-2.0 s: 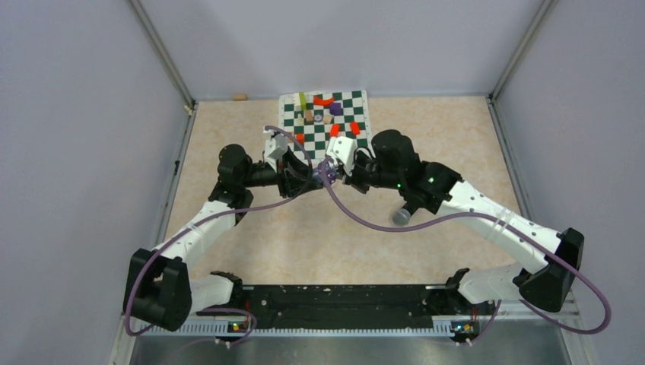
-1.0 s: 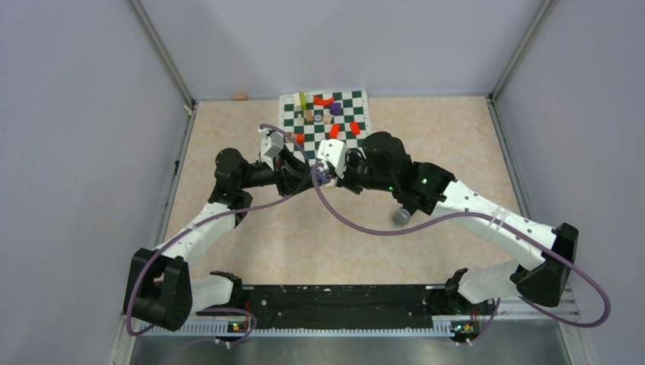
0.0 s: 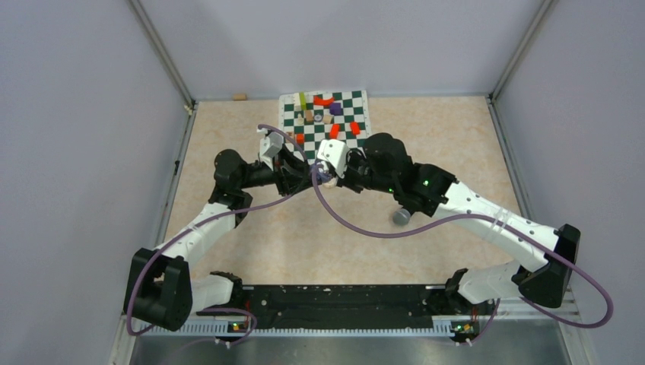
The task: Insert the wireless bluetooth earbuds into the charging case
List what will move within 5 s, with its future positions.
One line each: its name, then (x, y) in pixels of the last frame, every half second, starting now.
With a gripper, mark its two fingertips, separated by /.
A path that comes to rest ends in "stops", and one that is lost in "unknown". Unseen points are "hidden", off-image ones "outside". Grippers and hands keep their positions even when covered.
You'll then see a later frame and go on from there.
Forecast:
robot's right gripper: (332, 171)/(333, 170) (333, 170)/(334, 169) (336, 170)/(336, 170) (336, 173)/(337, 168) (335, 177)/(336, 169) (325, 181)/(331, 160) (323, 174)/(330, 156) (326, 172)/(332, 155) (325, 175)/(332, 159) (326, 177)/(332, 158) (322, 182)/(328, 163)

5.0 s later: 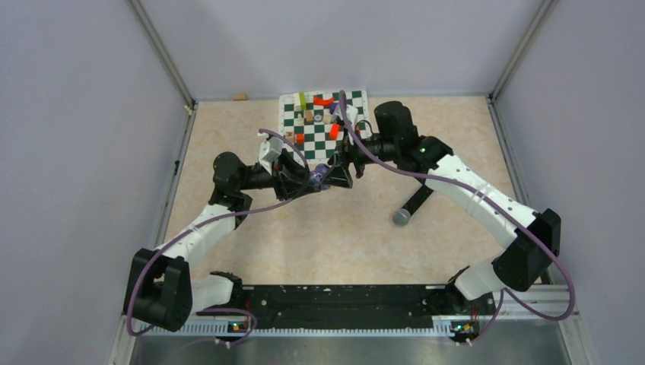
robot's right gripper: (321, 181)/(328, 163) (325, 179)/(330, 165) (324, 176)/(329, 164) (323, 179)/(327, 168) (323, 180)/(327, 169) (323, 181)/(326, 172) (327, 185)/(328, 173) (332, 177)/(336, 162) (325, 175)/(330, 158) (319, 170)/(327, 150) (314, 170)/(323, 150)

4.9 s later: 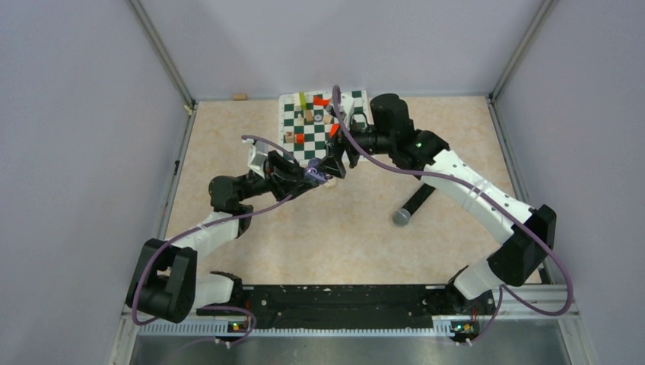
robot's right gripper: (314, 169)/(323, 149) (313, 172)/(321, 152) (313, 176)/(320, 155) (313, 177)/(320, 155) (318, 175)/(324, 153) (329, 169)/(333, 152) (329, 167)/(332, 160) (329, 167)/(331, 163) (328, 170)/(330, 165) stops

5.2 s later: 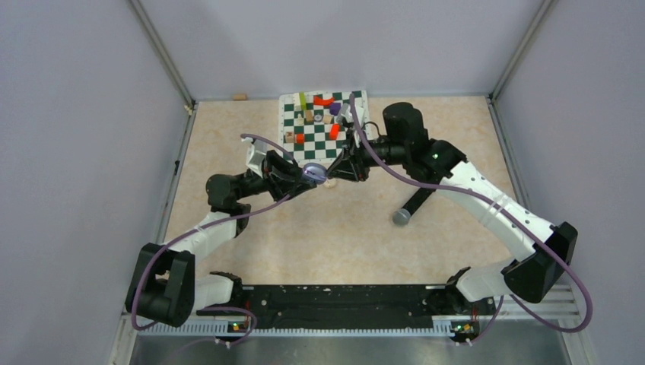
robot's right gripper: (326, 174)/(327, 172) (322, 178)/(324, 170) (323, 174)/(329, 156) (322, 175)/(327, 157) (314, 177)/(319, 159) (315, 172)/(322, 153) (317, 168)/(323, 147) (328, 166)/(335, 144) (329, 172)/(335, 152) (327, 174)/(333, 154) (329, 169)/(336, 149)

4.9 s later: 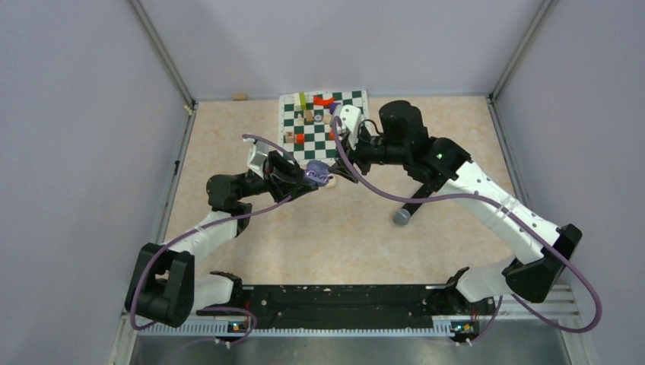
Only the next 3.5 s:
purple earbud charging case: (317, 173) (319, 175) (319, 177) (340, 179) (350, 187) stops
robot's left gripper: (318, 177)/(318, 185) (319, 180)/(319, 188) (321, 177)/(321, 185) (342, 185)/(344, 187) (350, 193)/(354, 192) (348, 195)/(363, 191) (336, 185)/(352, 192) (239, 138)/(271, 154)
robot's right gripper: (329, 169)/(336, 149) (326, 157)/(334, 138) (325, 176)/(329, 155) (380, 151)/(400, 131) (386, 147)/(408, 126) (387, 147)/(410, 127) (411, 138)/(439, 121) (440, 146)/(479, 131)

